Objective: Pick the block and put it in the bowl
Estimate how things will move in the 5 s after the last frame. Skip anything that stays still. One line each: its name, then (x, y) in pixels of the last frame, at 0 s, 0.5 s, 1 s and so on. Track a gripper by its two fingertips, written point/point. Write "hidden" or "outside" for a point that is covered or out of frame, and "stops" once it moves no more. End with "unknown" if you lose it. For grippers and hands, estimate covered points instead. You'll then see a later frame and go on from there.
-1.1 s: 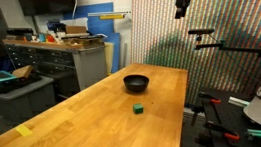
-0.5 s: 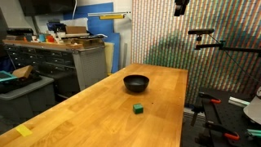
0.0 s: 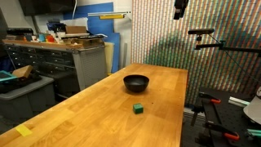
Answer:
gripper: (180, 17)/(176, 20) (170, 30)/(168, 34) (166, 49)/(168, 57) (160, 67)/(164, 78) (154, 82)/(161, 95) (145, 93)/(154, 107) (137, 98)/(145, 112) (135, 99)/(142, 112) (135, 99)/(141, 111) (136, 103)/(140, 110) (136, 103)/(139, 109)

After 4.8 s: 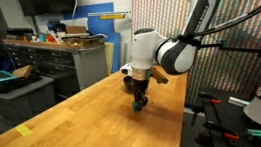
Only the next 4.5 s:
green block: (137, 106) (136, 103) (134, 90) (133, 76) (138, 73) (138, 79) (138, 83) stops
gripper: (136, 104)/(139, 109) (136, 101)/(139, 106) (134, 89)/(136, 94) (133, 74)/(134, 78) (139, 72)/(139, 76) (141, 79)/(140, 82) (140, 80)/(139, 84) (142, 73)/(138, 79) (151, 63)/(145, 67) (159, 56)/(151, 59)

